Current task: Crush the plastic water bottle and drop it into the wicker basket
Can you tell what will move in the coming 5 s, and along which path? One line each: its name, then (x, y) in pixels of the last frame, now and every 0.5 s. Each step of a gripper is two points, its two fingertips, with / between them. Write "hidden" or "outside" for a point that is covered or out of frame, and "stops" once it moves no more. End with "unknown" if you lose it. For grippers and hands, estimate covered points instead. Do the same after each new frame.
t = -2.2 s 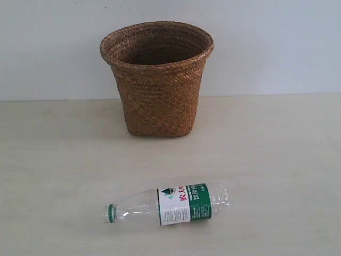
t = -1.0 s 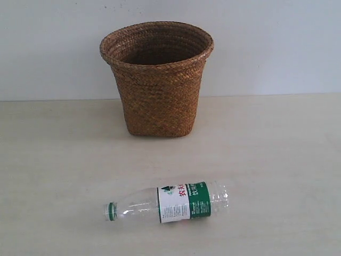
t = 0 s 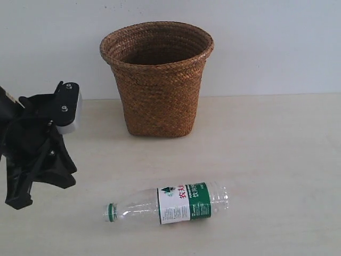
robot's left gripper: (73, 173)/(72, 185) (115, 188)/(114, 225) (116, 202)/(115, 236) (117, 207)/(117, 238) (117, 212)/(117, 231) stops
robot's right gripper: outside outside outside outside outside outside outside outside outside (317, 115)/(317, 115) (231, 156)/(231, 156)

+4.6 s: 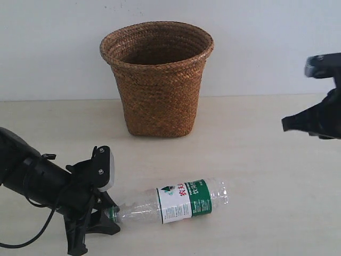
clear plastic water bottle with green and white label: (168, 203) (168, 203) (167, 203) (166, 204) (166, 207) (166, 208) (168, 207) (167, 207) (166, 208) (165, 210) (167, 204)
robot's right gripper: (311, 133)/(311, 133) (217, 159)/(217, 159) (207, 186)/(207, 186) (199, 205)/(199, 205) (195, 214)/(195, 214) (199, 208)/(199, 208) (184, 182)/(184, 182) (166, 202)/(166, 202) (164, 219)/(164, 219) (162, 218)/(162, 218) (162, 172)/(162, 172)

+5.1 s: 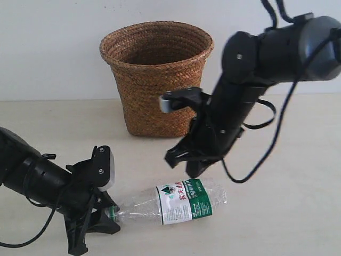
clear plastic water bottle with green and white label: (167, 203) (167, 203) (167, 202) (170, 162) (174, 96) (156, 21) (141, 31) (156, 61) hidden hidden hidden
robot's left gripper: (117, 212)/(117, 230) (117, 212)/(117, 230) (117, 212)/(117, 230) (117, 193)/(119, 211) (124, 168)/(129, 184) (105, 54)/(118, 60) (104, 13)/(139, 19) outside outside outside outside
robot's right gripper: (189, 172)/(189, 172) (314, 145)/(314, 145) outside outside outside outside stops

